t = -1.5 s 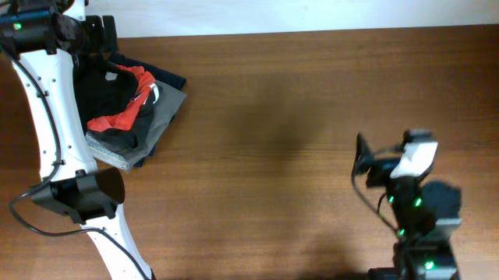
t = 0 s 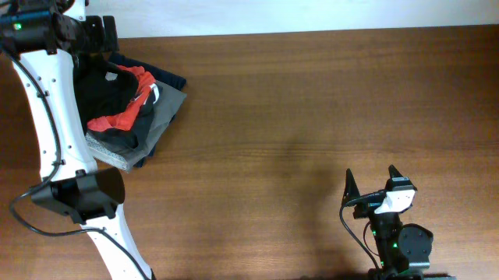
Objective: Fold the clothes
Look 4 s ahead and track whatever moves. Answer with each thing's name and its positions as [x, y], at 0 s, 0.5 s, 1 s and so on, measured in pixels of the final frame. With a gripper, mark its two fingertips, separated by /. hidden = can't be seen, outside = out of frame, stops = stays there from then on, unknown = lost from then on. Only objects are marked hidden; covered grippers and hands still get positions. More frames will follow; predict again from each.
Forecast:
robot's left gripper: [70, 41]/[115, 38] [52, 30]/[103, 26] [96, 123]/[142, 122] [115, 172]/[159, 172] [118, 180]/[160, 179] stops

